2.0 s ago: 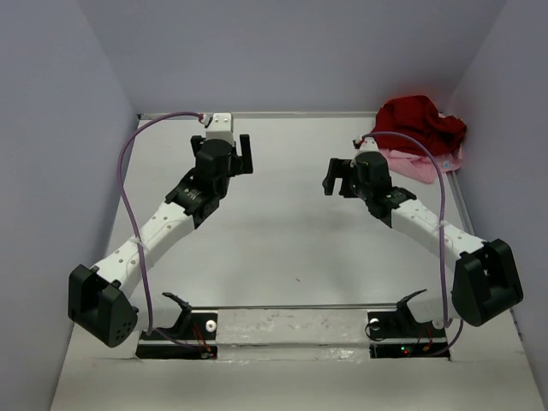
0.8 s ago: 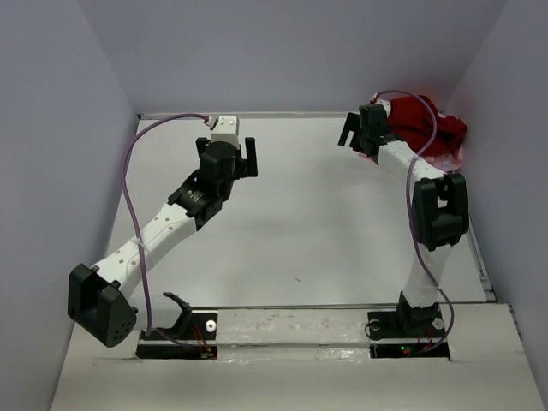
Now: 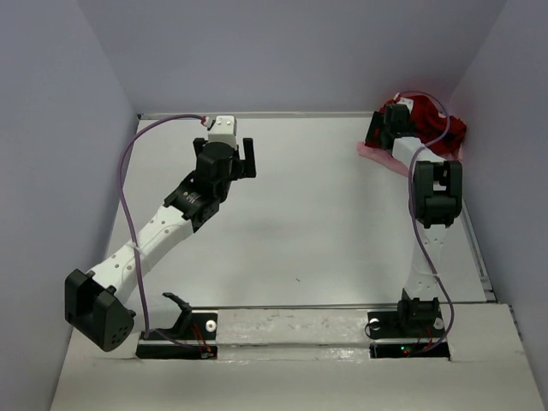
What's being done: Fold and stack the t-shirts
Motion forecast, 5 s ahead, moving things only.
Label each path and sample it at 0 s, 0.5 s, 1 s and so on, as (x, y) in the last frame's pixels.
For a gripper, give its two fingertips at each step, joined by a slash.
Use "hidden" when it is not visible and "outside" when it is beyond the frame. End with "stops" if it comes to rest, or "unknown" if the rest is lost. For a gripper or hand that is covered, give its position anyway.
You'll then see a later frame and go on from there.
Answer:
dark red t-shirt: (417, 127) (417, 126) (412, 125) (370, 138) (352, 175) (312, 204) (308, 206) (308, 206) (304, 205) (302, 209) (300, 215)
right gripper: (368, 144)/(397, 149) (387, 141)/(392, 143) (385, 124)/(390, 126) (337, 145)/(342, 147) (277, 223)/(282, 226) (245, 251)/(252, 255) (307, 205)/(324, 205) (314, 216)/(326, 212) (309, 211)/(314, 211) (303, 245)/(308, 245) (299, 269)/(307, 268)

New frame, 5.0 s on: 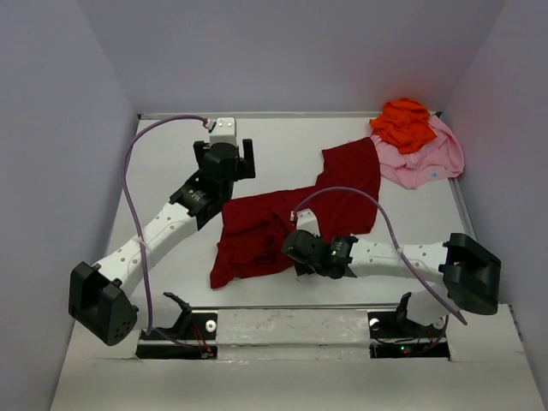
dark red t-shirt: (300, 215) (300, 216) (299, 216) (299, 215) (300, 214) (300, 214) (300, 214) (302, 213) (304, 205) (308, 182) (308, 182)
right gripper: (298, 271)/(305, 271) (313, 229)/(338, 219) (313, 233)/(324, 229) (307, 215)/(328, 209) (315, 209)/(328, 206) (316, 210)/(322, 208) (316, 210)/(321, 208) (321, 196)/(326, 195) (320, 177)/(325, 176) (331, 149)/(337, 148) (329, 165)/(338, 164)

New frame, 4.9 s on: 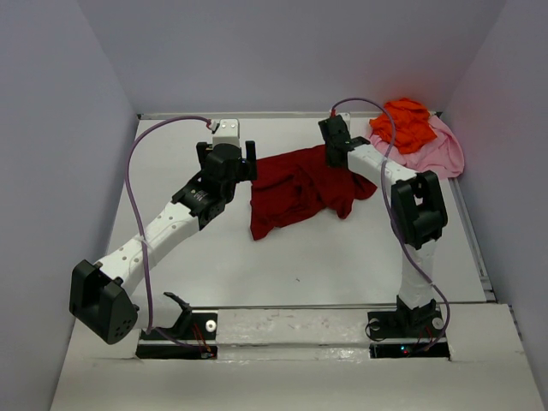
right gripper: (329, 164)/(337, 164) (325, 168)/(340, 166) (307, 179)/(324, 176) (303, 184)/(320, 181) (303, 182)/(317, 179) (302, 179)/(314, 177) (304, 178)/(312, 176) (306, 179)/(311, 178) (310, 167)/(315, 166) (311, 169)/(316, 168) (311, 171)/(316, 170)

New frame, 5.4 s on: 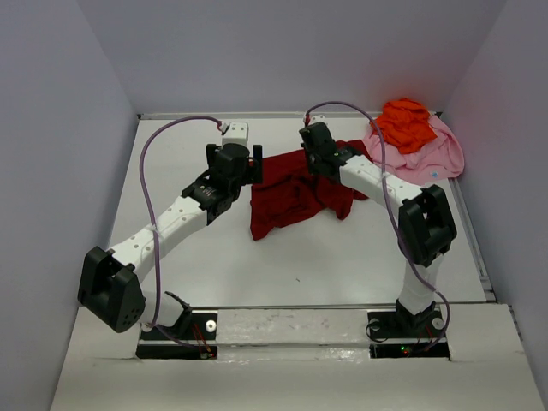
right gripper: (312, 173)/(317, 172) (313, 170)/(319, 169) (306, 174)/(316, 173) (301, 179)/(315, 176) (302, 183)/(316, 181) (304, 185)/(318, 183) (306, 188)/(319, 185) (307, 189)/(318, 186) (304, 183)/(313, 181) (300, 177)/(308, 175) (298, 177)/(307, 175)

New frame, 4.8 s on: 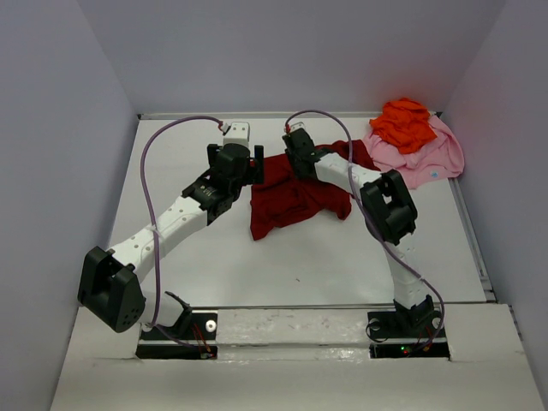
dark red t-shirt: (309, 182) (309, 182) (309, 182) (309, 182) (309, 182) (309, 182) (308, 180) (305, 178) (294, 190) stops
left gripper: (211, 145)/(259, 146) (211, 145)/(259, 146) (215, 150)/(260, 146) (219, 155)/(261, 147) (227, 163)/(263, 153) (251, 182)/(267, 178) (256, 186)/(261, 186) (235, 169)/(241, 169) (200, 169)/(205, 169) (198, 173)/(203, 173) (205, 178)/(210, 177)
right gripper: (299, 178)/(307, 176) (298, 176)/(306, 174) (307, 184)/(315, 183) (317, 192)/(325, 192) (325, 199)/(333, 199) (327, 202)/(333, 202) (329, 203)/(335, 203) (333, 201)/(338, 201) (342, 192)/(347, 193) (349, 175)/(354, 176) (356, 157)/(361, 158)

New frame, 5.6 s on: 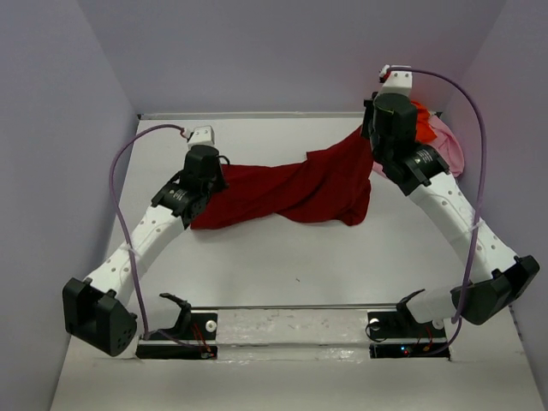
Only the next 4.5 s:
left gripper: (214, 183)/(219, 182) (196, 182)/(206, 178) (197, 179)/(218, 169) (193, 191)/(219, 177) (207, 218)/(231, 205) (215, 230)/(237, 219) (223, 235)/(241, 224) (230, 241)/(239, 236) (222, 214)/(227, 211) (205, 174)/(211, 171)
right gripper: (363, 134)/(368, 135) (368, 147)/(373, 148) (367, 150)/(372, 151) (365, 151)/(370, 152) stops

